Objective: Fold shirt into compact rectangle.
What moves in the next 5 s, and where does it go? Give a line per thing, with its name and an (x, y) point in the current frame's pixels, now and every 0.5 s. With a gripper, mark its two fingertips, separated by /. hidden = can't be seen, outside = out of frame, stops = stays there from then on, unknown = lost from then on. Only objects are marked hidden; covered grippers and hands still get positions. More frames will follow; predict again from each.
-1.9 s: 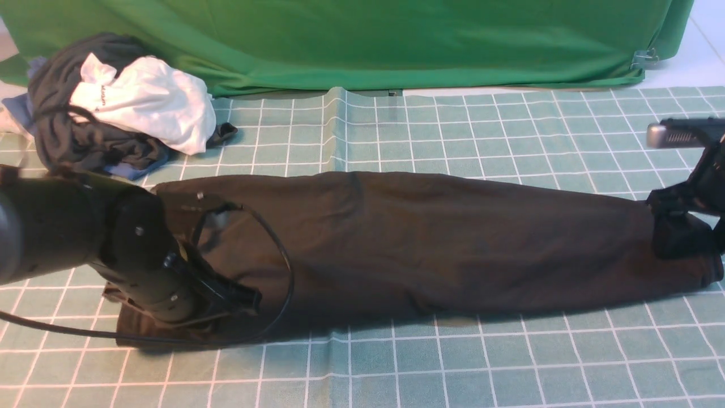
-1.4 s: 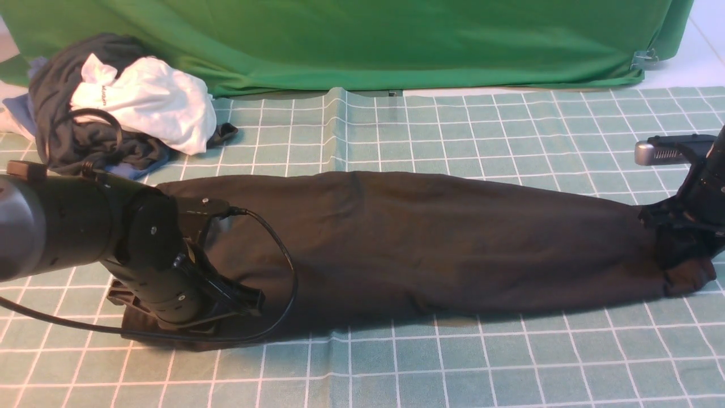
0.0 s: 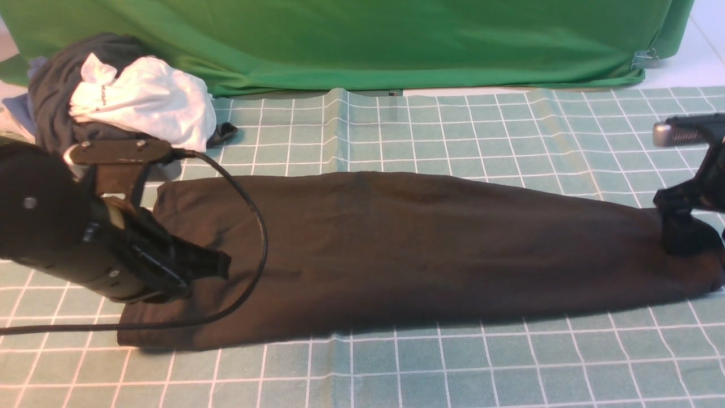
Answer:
dark brown shirt: (402, 256) (421, 255) (438, 252) (453, 244) (417, 250) (379, 257) stops
robot's left gripper: (183, 284)/(184, 285) (154, 265)/(156, 265) (124, 260)/(125, 260) (128, 246)/(129, 246) (131, 242)/(133, 242) (131, 245)/(132, 245) (130, 249)/(132, 249) (168, 264)/(169, 265) (262, 265)/(263, 265) (252, 295)/(253, 296) (235, 295)/(236, 295)
robot's right gripper: (674, 251)/outside (684, 263)/(689, 263) outside (691, 117)/(695, 117) (418, 109)/(422, 109) (270, 230)/(274, 230) (214, 242)/(257, 240) (380, 137)/(384, 136) (486, 229)/(488, 228) (476, 284)/(477, 284) (502, 284)/(503, 284)

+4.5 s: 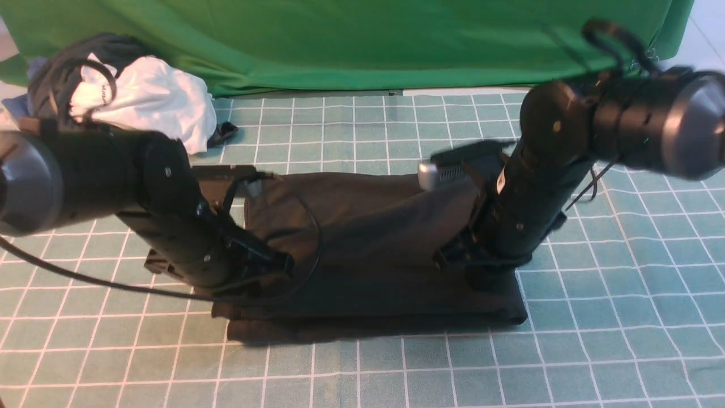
robot's left gripper: (252, 295)/(253, 296) (235, 295)/(236, 295) (111, 180)/(112, 180) (5, 317)/(6, 317) (50, 304)/(51, 304) (48, 303)/(49, 303) outside (36, 344)/(38, 344) stops
robot's right gripper: (476, 284)/(477, 284) (502, 284)/(503, 284) outside outside outside outside outside outside outside outside outside

